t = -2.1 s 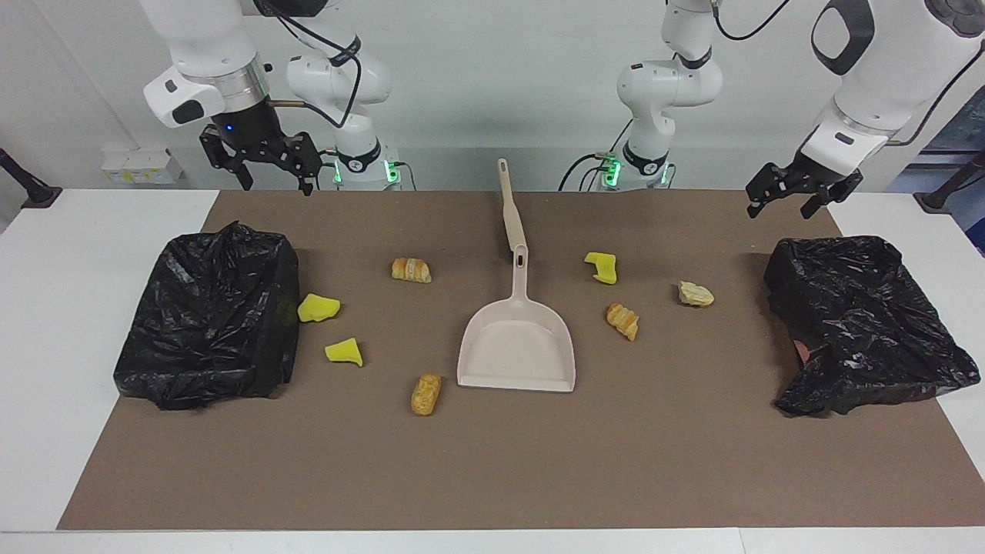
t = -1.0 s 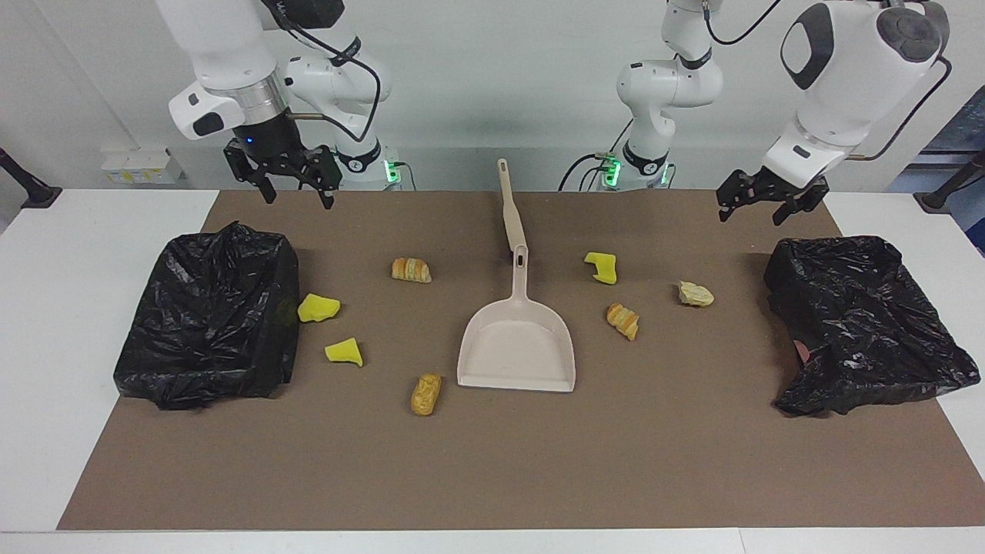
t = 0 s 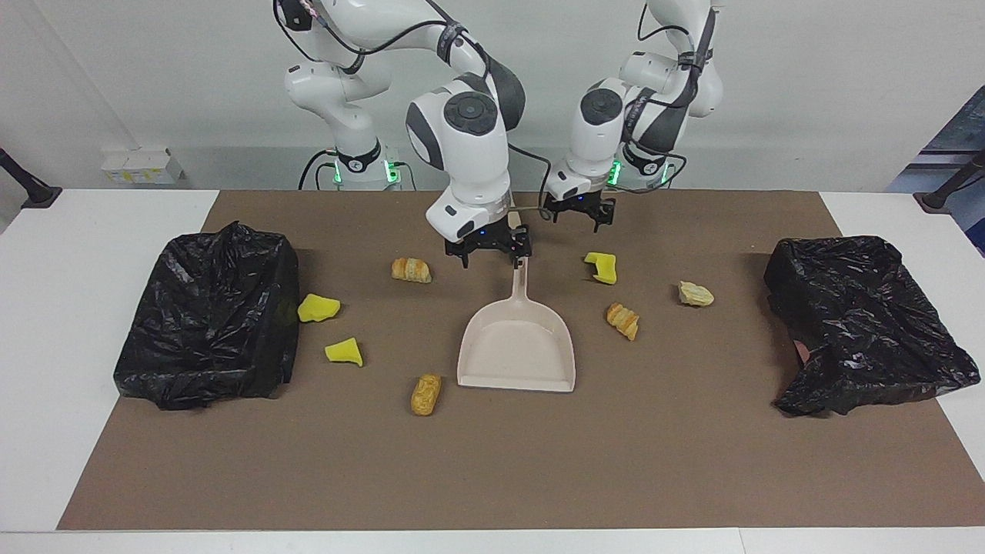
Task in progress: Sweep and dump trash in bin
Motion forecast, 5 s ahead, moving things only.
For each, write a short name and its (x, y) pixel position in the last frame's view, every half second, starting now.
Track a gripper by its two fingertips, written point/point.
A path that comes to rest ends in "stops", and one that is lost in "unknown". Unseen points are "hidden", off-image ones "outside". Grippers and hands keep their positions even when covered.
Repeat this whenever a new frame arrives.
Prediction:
beige dustpan: (517, 339) (517, 339) (517, 339) (520, 342) (519, 359) (522, 346) (513, 329) (510, 323) (514, 317) stops
beige hand brush: (511, 212) hidden hidden hidden hidden (550, 238) (615, 255) (680, 267) (728, 271) (701, 275) (631, 270)
pale bread piece: (696, 294) (696, 294) (696, 294) (696, 294) (696, 294) (696, 294) (696, 294) (696, 294) (695, 294) (678, 295) (613, 298)
robot's left gripper: (559, 222)/(596, 231) (505, 199)/(539, 205) (493, 190)/(527, 196) (494, 190)/(518, 194) (502, 194)/(511, 195) (530, 207)/(540, 206) (593, 223)/(603, 221) (663, 240)/(673, 238) (714, 241)/(724, 240) (682, 250)/(691, 248) (607, 246)/(617, 243)
robot's right gripper: (464, 264)/(510, 265) (501, 274)/(542, 273) (503, 278)/(540, 278) (512, 282)/(526, 282) (484, 299)/(498, 295) (470, 300)/(481, 291) (447, 312)/(451, 300) stops

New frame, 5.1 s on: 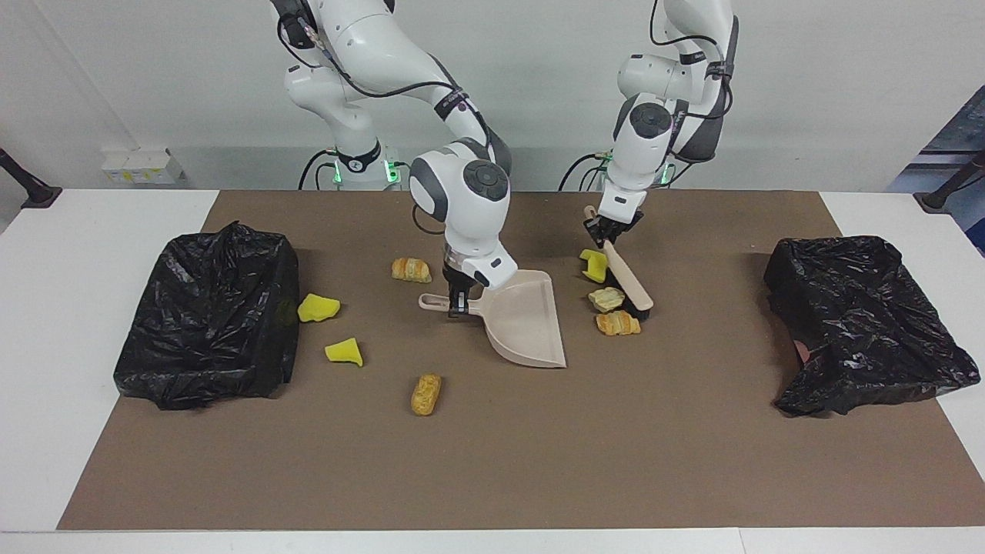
beige dustpan: (516, 317) (516, 317) (516, 317) (515, 316) (512, 313) (509, 311) (509, 311) (505, 313) (470, 319) (406, 323) (302, 293)
beige hand brush: (623, 269) (572, 286) (542, 284) (561, 254) (577, 232) (575, 237) (559, 259) (552, 261) (549, 247) (526, 225) (526, 225)
yellow sponge piece: (594, 265) (579, 265) (579, 265) (579, 265) (579, 265) (572, 270) (541, 291) (513, 297) (482, 303) (427, 306) (326, 275)
pale bread piece: (606, 299) (556, 318) (534, 328) (535, 323) (533, 320) (529, 315) (529, 315) (524, 318) (491, 324) (432, 329) (330, 300)
golden croissant piece: (617, 323) (582, 341) (547, 348) (537, 344) (535, 341) (534, 336) (534, 336) (529, 338) (494, 346) (429, 355) (322, 324)
robot's left gripper: (599, 247)/(608, 244) (547, 263)/(556, 260) (512, 254)/(521, 252) (535, 226)/(544, 222) (546, 210)/(553, 203) (546, 224)/(552, 218) (540, 233)/(550, 232) (530, 233)/(540, 234) (548, 222)/(558, 220) (516, 197)/(526, 197) (512, 200)/(522, 199)
robot's right gripper: (453, 316)/(452, 304) (453, 316)/(452, 304) (452, 317)/(452, 305) (452, 317)/(451, 305) (449, 319)/(448, 306) (447, 321)/(444, 309) (445, 321)/(443, 309) (445, 322)/(442, 310) (410, 335)/(409, 322) (336, 327)/(338, 313) (219, 292)/(223, 278)

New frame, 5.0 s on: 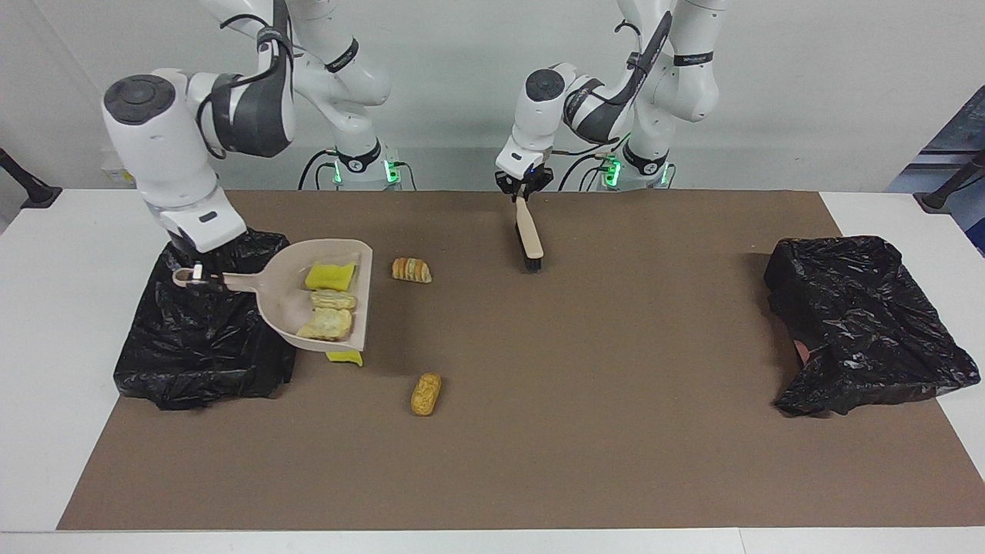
beige dustpan: (306, 294) (209, 280) (172, 275) (162, 262) (150, 243) (156, 237) (207, 250) (301, 280) (402, 316) (475, 348) (535, 358)
yellow sponge piece: (329, 275) (235, 265) (204, 262) (216, 262) (249, 263) (257, 260) (257, 260) hidden (257, 260) stops
pale bread piece: (334, 300) (237, 288) (209, 285) (223, 291) (246, 309) (243, 319) stops
golden croissant piece: (326, 325) (226, 311) (200, 307) (197, 297) (204, 286) (226, 285) (229, 285) hidden (229, 285) stops
robot's left gripper: (512, 200)/(522, 199) (511, 210)/(543, 205) (565, 244)/(601, 240) (655, 261)/(696, 262) (739, 251)/(784, 253) (786, 243)/(831, 243) (787, 215)/(836, 211) (782, 215)/(831, 211) (768, 214)/(818, 212) (758, 213)/(809, 212) (755, 213)/(806, 212)
robot's right gripper: (223, 293)/(227, 279) (123, 272)/(129, 258) (78, 257)/(84, 243) (75, 239)/(80, 224) (58, 203)/(64, 189) (49, 187)/(56, 173) (114, 203)/(120, 190) (212, 230)/(222, 220) (339, 262)/(354, 255) (444, 278)/(460, 275) (512, 289)/(528, 289)

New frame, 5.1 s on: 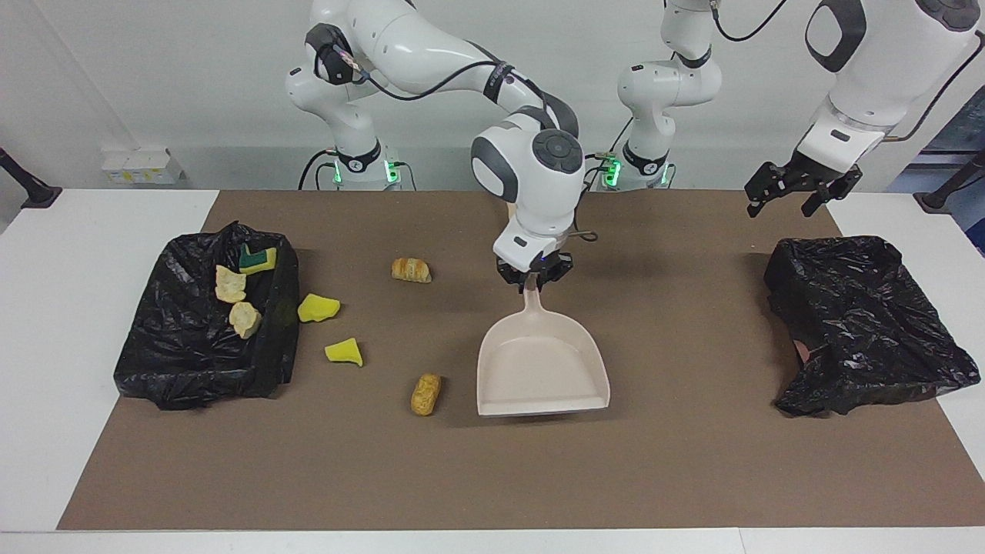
beige dustpan: (542, 359) (557, 362) (550, 367) (548, 369) (548, 369) (548, 369) (548, 369) (548, 369) (566, 380) (590, 392) (630, 385)
robot's left gripper: (755, 213)/(805, 212) (752, 213)/(802, 212) (749, 214)/(799, 213) (734, 220)/(784, 222) (687, 252)/(737, 259) (614, 269)/(662, 276) (546, 291)/(590, 294) (515, 299)/(555, 299) (533, 307)/(546, 307) (593, 319)/(608, 322) (660, 314)/(675, 321)
robot's right gripper: (519, 290)/(535, 290) (540, 295)/(555, 294) (530, 305)/(544, 304) (516, 302)/(553, 299) (506, 252)/(549, 248) (496, 207)/(535, 202) (492, 194)/(528, 188) (487, 197)/(521, 192) (486, 192)/(520, 187) (494, 190)/(513, 186) (501, 196)/(511, 194)

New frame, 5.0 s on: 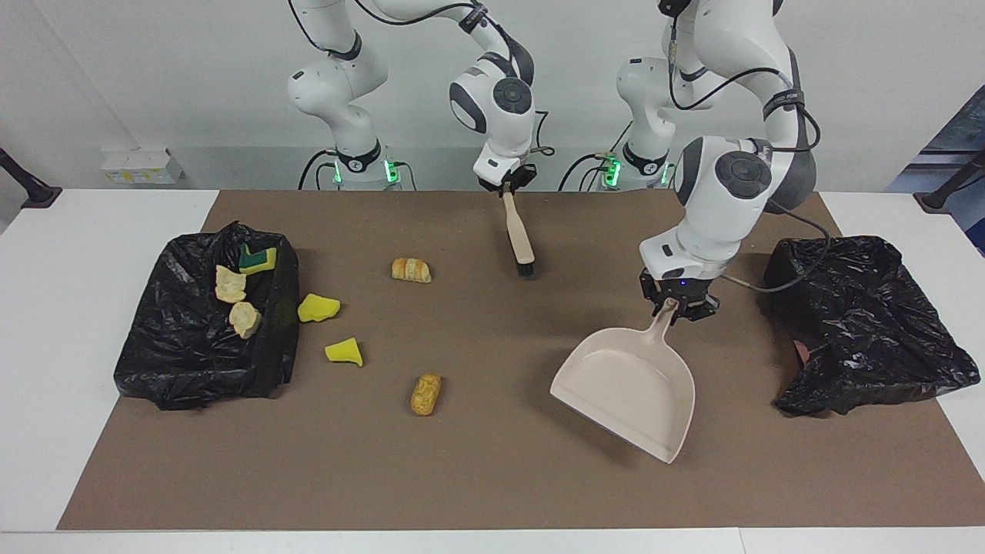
beige dustpan: (630, 386) (636, 356) (587, 312) (546, 291) (529, 285) (527, 287) (526, 290) (531, 299) (542, 313) (543, 320) (538, 321)
beige hand brush: (517, 228) (450, 240) (382, 251) (392, 251) (449, 255) (490, 249) (475, 273) (422, 328) (390, 375) (410, 379) (461, 352)
striped bread roll: (411, 269) (411, 269) (411, 269) (414, 269) (467, 269) (520, 287) (531, 292) (538, 300) (551, 311) (553, 317) (546, 318)
golden brown nugget: (426, 394) (426, 394) (426, 394) (426, 394) (426, 394) (426, 394) (426, 394) (426, 394) (426, 394) (440, 384) (478, 362)
robot's left gripper: (658, 314)/(673, 321) (691, 306)/(701, 318) (654, 290)/(658, 302) (606, 268)/(609, 280) (586, 260)/(589, 271) (584, 265)/(587, 275) (583, 266)/(587, 276) (591, 271)/(596, 282) (601, 277)/(608, 288) (598, 279)/(606, 290) (589, 281)/(597, 291)
robot's right gripper: (501, 195)/(511, 194) (445, 203)/(456, 203) (388, 208)/(399, 210) (400, 208)/(410, 211) (451, 214)/(462, 215) (488, 208)/(499, 208) (477, 229)/(488, 229) (407, 281)/(419, 281) (367, 324)/(380, 323) (377, 331)/(389, 329) (431, 304)/(442, 301)

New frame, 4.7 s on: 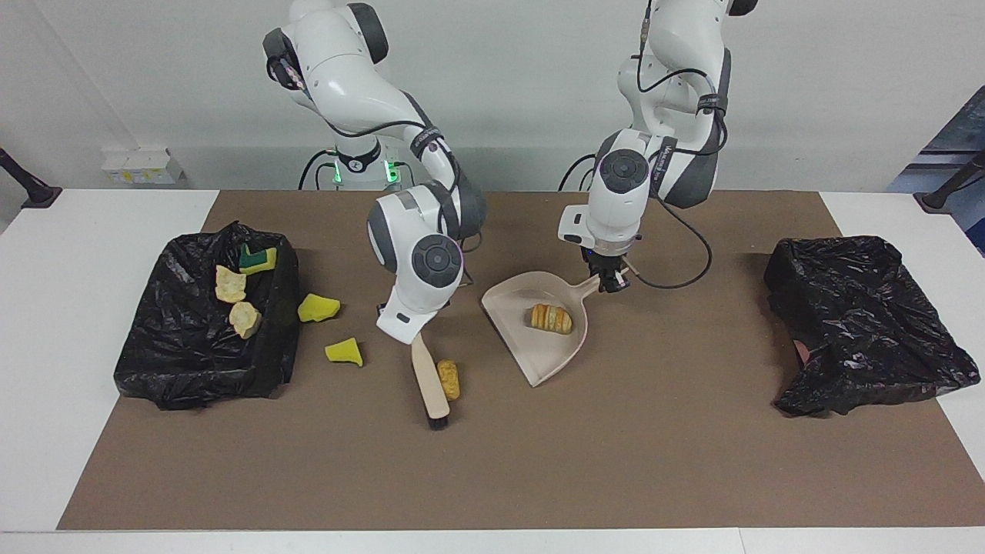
beige dustpan: (540, 322) (536, 320) (534, 321) (535, 321) (531, 312) (525, 303) (523, 300) (526, 302) stops
beige hand brush: (428, 372) (481, 339) (477, 305) (402, 301) (343, 294) (320, 285) (316, 284) (380, 285) (457, 283) (473, 282) (485, 274)
striped bread roll: (551, 319) (543, 317) (543, 317) (546, 316) (545, 306) (538, 296) (536, 293) (539, 296) (543, 299) stops
golden brown nugget: (448, 379) (497, 352) (533, 346) (548, 345) (546, 335) (540, 326) (537, 323) (540, 325) stops
yellow sponge chunk: (319, 308) (319, 308) (319, 308) (319, 308) (319, 308) (319, 308) (320, 308) (390, 306) (472, 302) (490, 302) (498, 293)
robot's left gripper: (595, 279)/(602, 290) (588, 282)/(596, 292) (587, 289)/(594, 299) (590, 293)/(596, 303) (593, 279)/(600, 289) (580, 263)/(586, 273) (579, 263)/(585, 273) (581, 265)/(588, 275) stops
robot's right gripper: (401, 318)/(413, 316) (450, 292)/(461, 289) (465, 256)/(476, 252) (388, 238)/(401, 238) (346, 248)/(358, 249) (315, 236)/(327, 238) (304, 244)/(316, 246) (367, 246)/(379, 245) (448, 245)/(459, 243) (467, 233)/(478, 231) (466, 236)/(477, 234)

